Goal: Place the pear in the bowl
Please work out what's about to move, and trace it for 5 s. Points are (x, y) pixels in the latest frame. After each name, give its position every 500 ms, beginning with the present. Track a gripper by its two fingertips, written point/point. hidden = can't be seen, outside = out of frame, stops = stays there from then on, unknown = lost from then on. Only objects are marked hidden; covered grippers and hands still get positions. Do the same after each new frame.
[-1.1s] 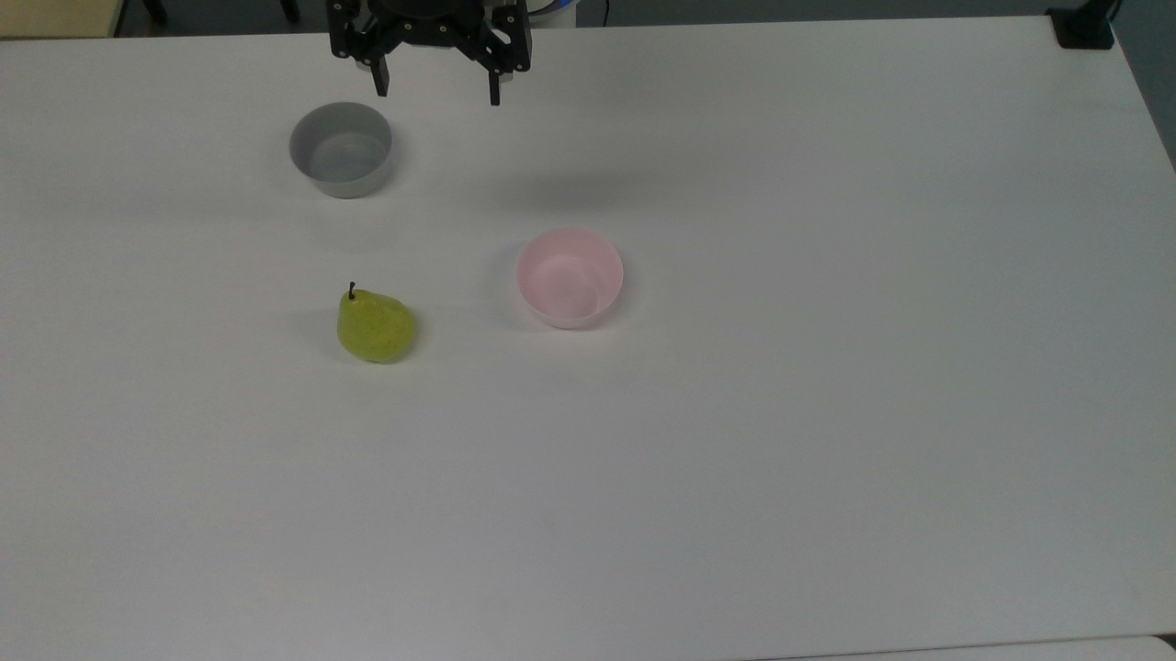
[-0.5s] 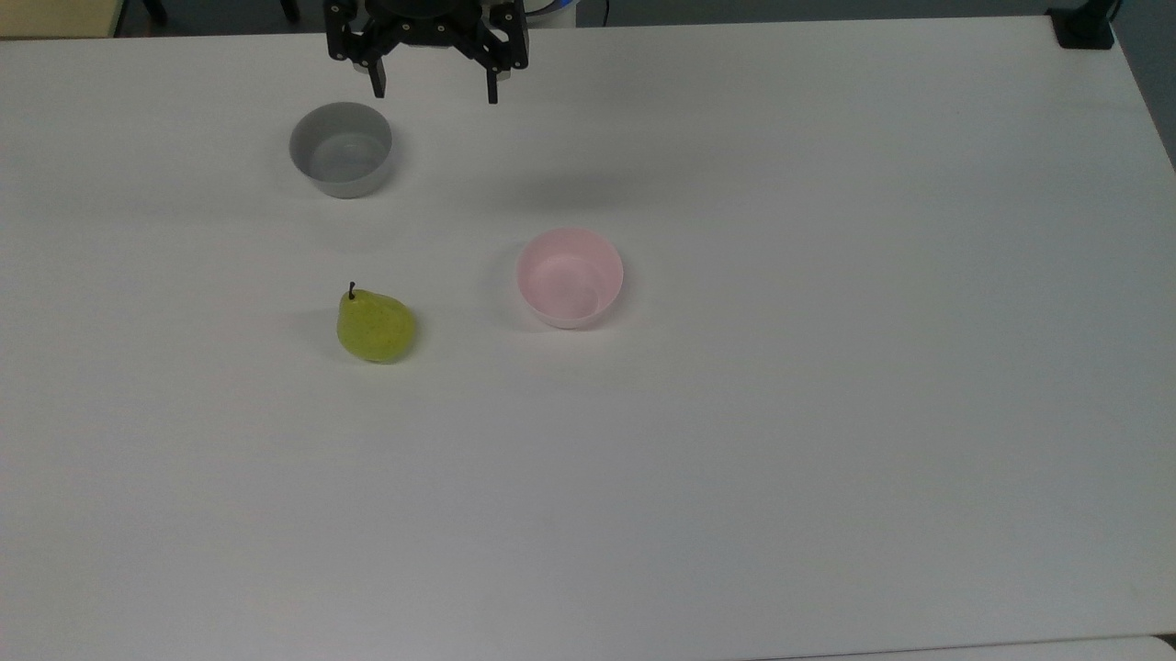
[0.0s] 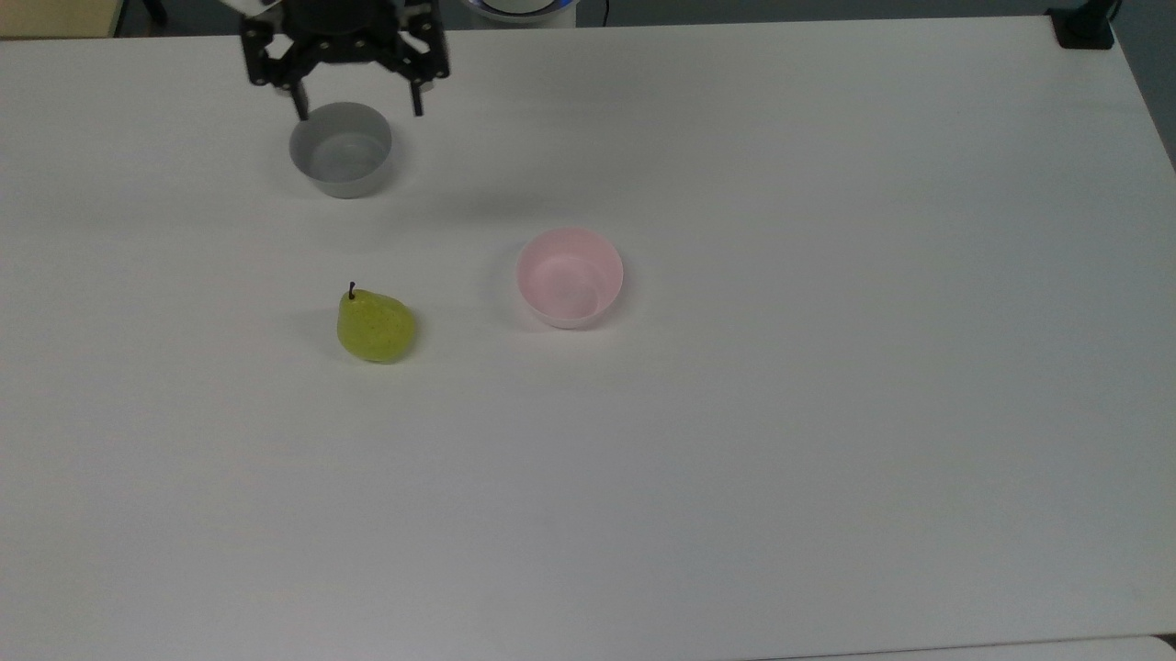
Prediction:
green pear: (377, 325) (377, 325) (377, 325) (379, 326) (381, 327) (372, 279) (357, 195) (509, 204) (550, 237) (568, 271) (575, 280)
gripper: (308, 115)/(412, 111) (269, 197)/(367, 196) (316, 298)/(403, 293) (342, 325)/(421, 318) (350, 330)/(415, 325) (337, 308)/(405, 304) (316, 193)/(394, 188) (469, 204)/(543, 195) (524, 235)/(590, 225) (544, 275)/(607, 263) (554, 283)/(615, 271)

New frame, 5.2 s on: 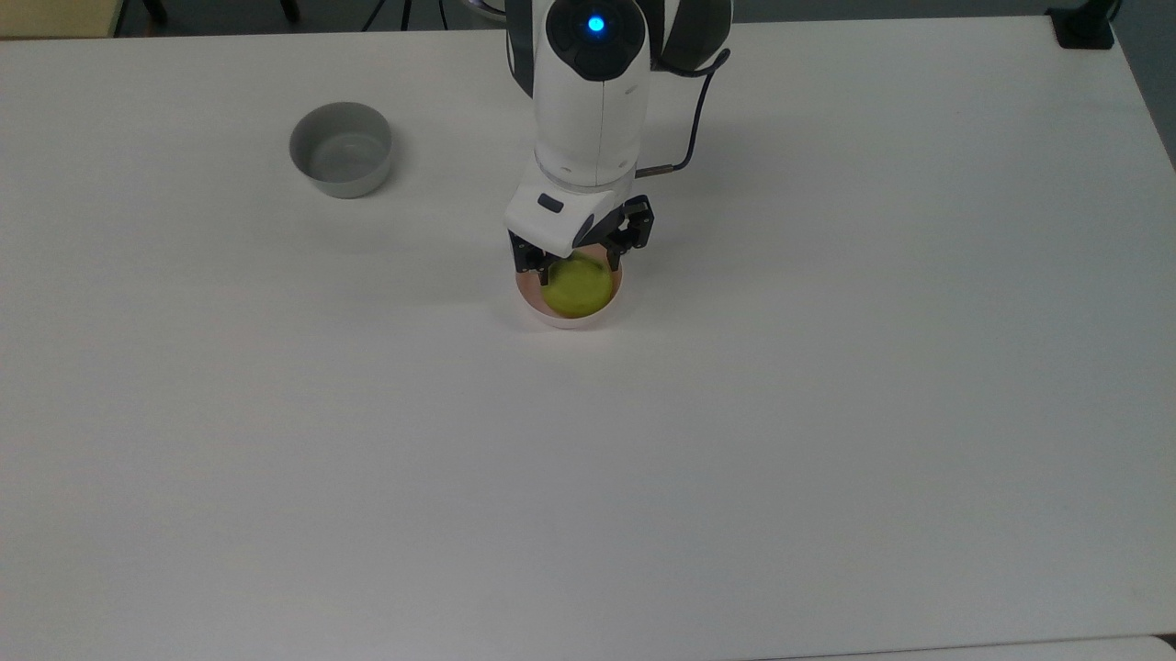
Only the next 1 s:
gripper: (553, 283)/(617, 270) (540, 278)/(620, 263) (449, 162)/(545, 158)

